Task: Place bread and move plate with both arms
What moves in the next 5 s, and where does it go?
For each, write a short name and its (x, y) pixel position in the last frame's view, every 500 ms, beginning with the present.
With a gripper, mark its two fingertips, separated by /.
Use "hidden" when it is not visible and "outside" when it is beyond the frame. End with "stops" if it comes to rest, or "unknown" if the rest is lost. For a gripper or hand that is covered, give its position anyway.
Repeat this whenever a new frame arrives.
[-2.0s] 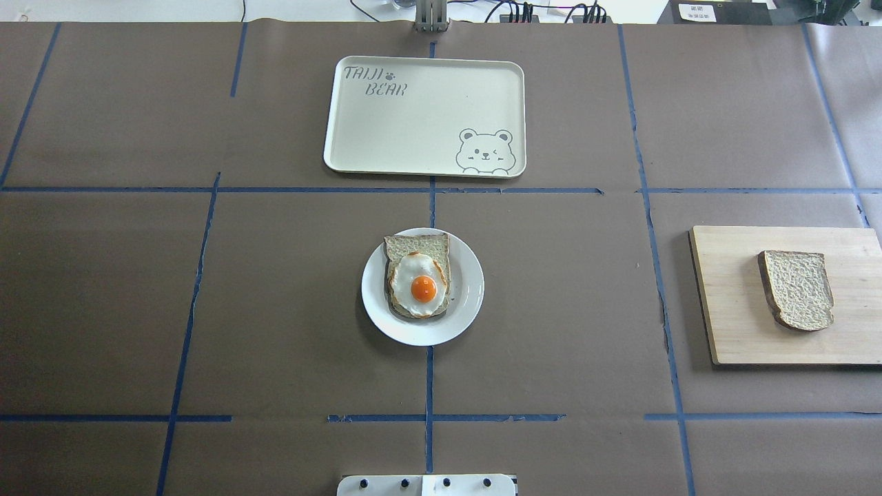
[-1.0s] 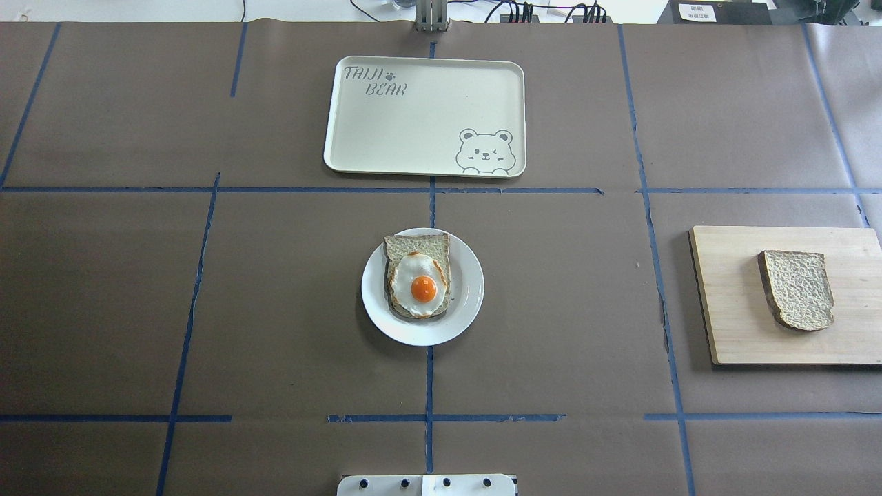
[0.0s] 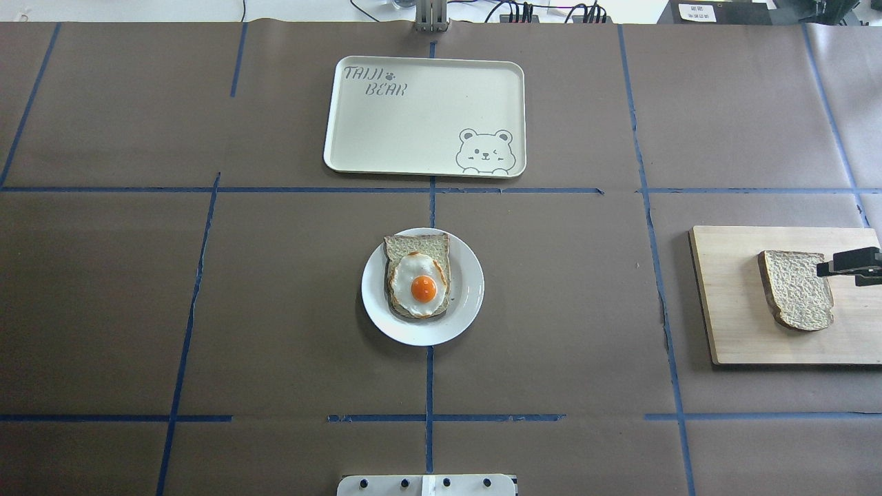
plain bread slice: (797, 289) (797, 289) (797, 289) (793, 289) (788, 288) (780, 281) (769, 271) (759, 261) (703, 224) (613, 205) (502, 221)
robot's right gripper: (819, 271)/(854, 279) (811, 289)/(842, 296) (811, 297)/(840, 303) (807, 301)/(832, 306) (811, 303)/(824, 306) (819, 306)/(820, 306) (813, 305)/(814, 305) (806, 276)/(806, 277) (754, 226)/(755, 226) (647, 193)/(648, 193) (531, 224)/(531, 224)

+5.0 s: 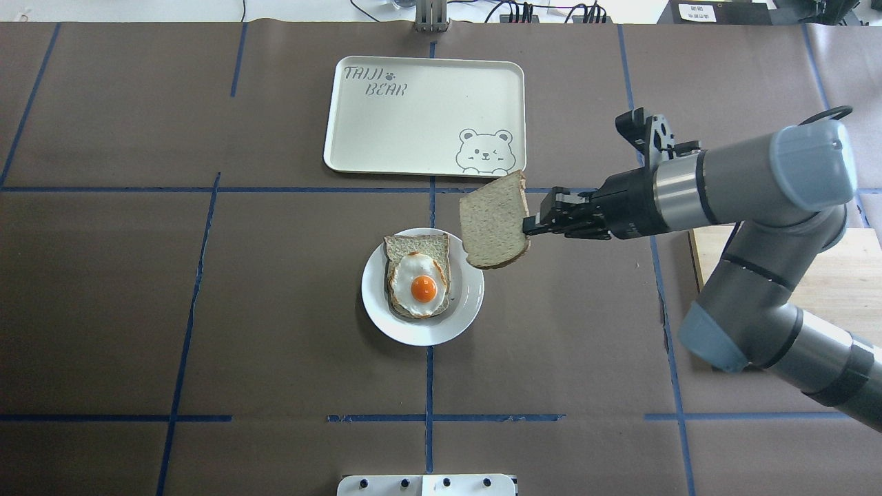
plain bread slice: (495, 222) (421, 251) (404, 264) (410, 265) stops
robot's left gripper: outside outside outside outside outside outside outside outside outside outside (91, 219)/(131, 224)
robot's right gripper: (525, 227)/(525, 227) (443, 262)/(444, 262) (429, 276)/(430, 276) (441, 277)/(442, 277) (445, 276)/(451, 277) (478, 246)/(518, 253) (605, 214)/(656, 210) (812, 237)/(858, 216) outside outside outside

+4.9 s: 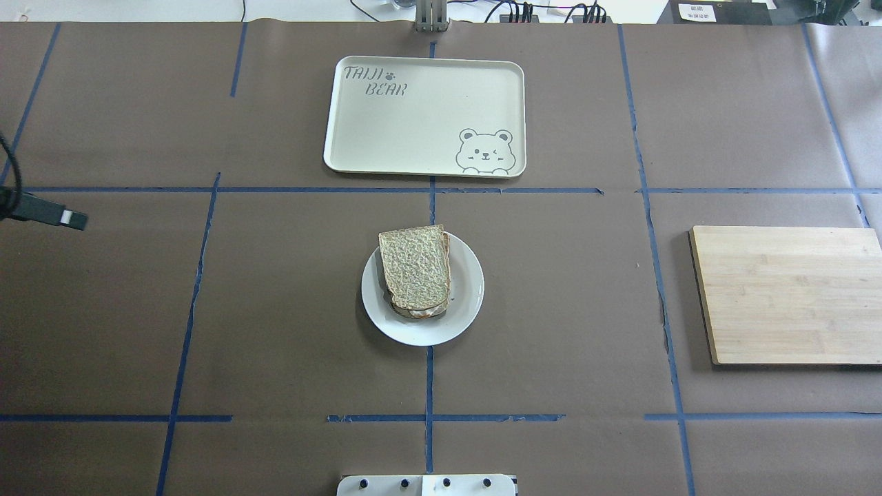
plain bread slice: (415, 267) (415, 267) (415, 267) (415, 267) (415, 267) (423, 267) (430, 258) (434, 221) (438, 184) (425, 132) (410, 79)
white round plate: (423, 287) (423, 287) (423, 287) (423, 287) (423, 287) (433, 284) (443, 273) (450, 237) (457, 200) (443, 146) (428, 91)
bread slice with fried egg: (418, 276) (418, 276) (418, 276) (418, 276) (418, 276) (427, 273) (436, 262) (442, 226) (448, 189) (433, 138) (418, 86)
robot's left gripper: (44, 212)/(86, 221) (220, 238)/(262, 233) (296, 250)/(332, 236) (335, 273)/(367, 259) (360, 291)/(387, 278) (386, 286)/(393, 281) (394, 284)/(396, 283) (399, 265)/(400, 264) (406, 214)/(407, 213) (394, 138)/(394, 136) (381, 91)/(382, 89)

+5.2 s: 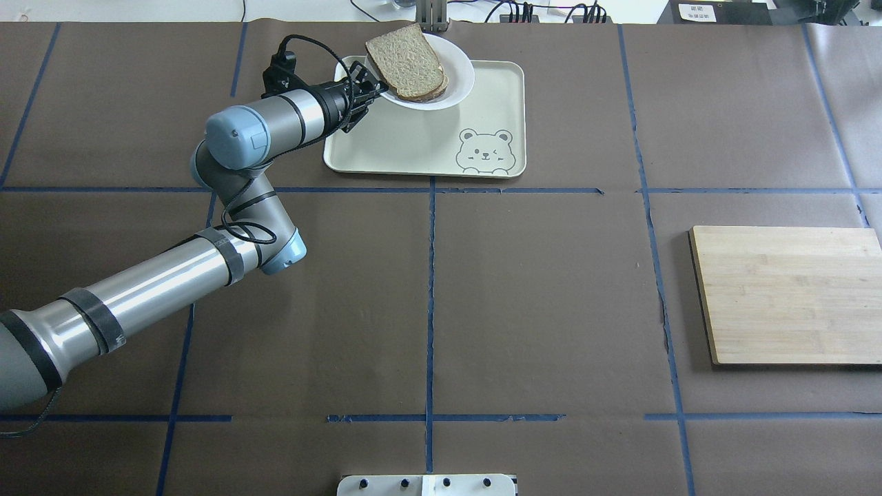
plain bread slice: (405, 61) (410, 68) (413, 75) (415, 82) stops
white round plate: (423, 72) (425, 79) (423, 84) (421, 89) stops
bread slice with fried egg: (412, 68) (415, 74) (416, 80) (417, 86) stops
robot's left gripper: (382, 89)/(383, 87) (387, 95)/(392, 84) (358, 106)/(388, 72) (291, 118)/(340, 102) (139, 97)/(199, 116) outside outside outside outside stops

